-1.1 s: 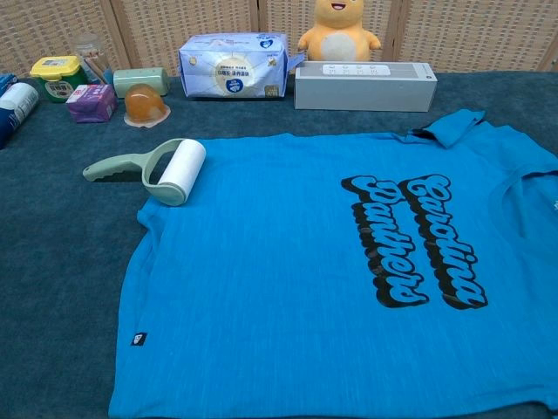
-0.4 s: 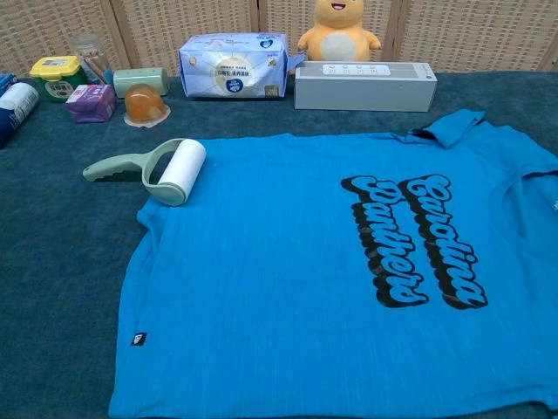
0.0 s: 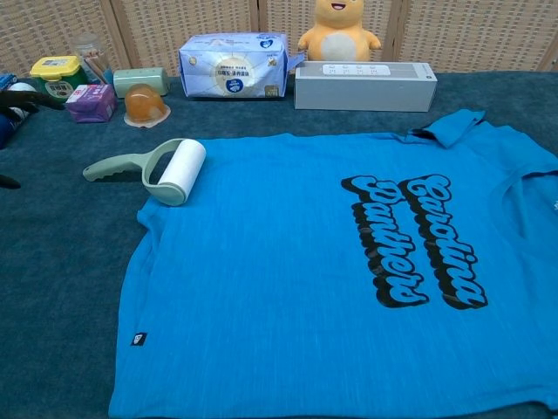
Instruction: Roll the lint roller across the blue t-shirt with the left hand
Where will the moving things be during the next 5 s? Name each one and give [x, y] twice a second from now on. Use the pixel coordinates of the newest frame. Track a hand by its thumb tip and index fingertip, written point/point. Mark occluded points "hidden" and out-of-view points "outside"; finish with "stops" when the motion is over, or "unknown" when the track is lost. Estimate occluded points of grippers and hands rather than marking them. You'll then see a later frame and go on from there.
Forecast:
green lint roller: [155, 169] [155, 169] [155, 169] [155, 169] [148, 171] [150, 161] [152, 153] [154, 151] [154, 142] [170, 153] [188, 164]
left robot hand: [19, 186]/[65, 107] [84, 196]/[127, 127] [111, 204]/[153, 150] [117, 206]/[147, 153] [131, 200]/[146, 154] [144, 183]/[151, 143] [148, 164]/[152, 135] [145, 155]/[152, 133] [144, 144]/[153, 124] [159, 155]/[167, 136] [176, 166]/[185, 146]

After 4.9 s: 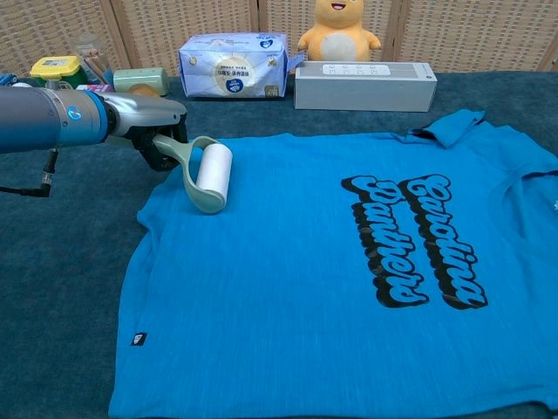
green lint roller: [184, 163] [205, 165] [233, 165] [264, 165] [290, 165] [328, 157] [331, 167] [309, 168] [260, 167] [212, 167] [180, 160]
left robot hand: [172, 166]/[181, 146] [193, 168]/[201, 148] [221, 168]/[228, 148] [249, 168]/[259, 148] [276, 166]/[285, 146] [311, 159]/[321, 138] [313, 169]/[323, 148] [291, 174]/[301, 151] [242, 174]/[253, 150] [196, 175]/[205, 151] [167, 166]/[176, 143]

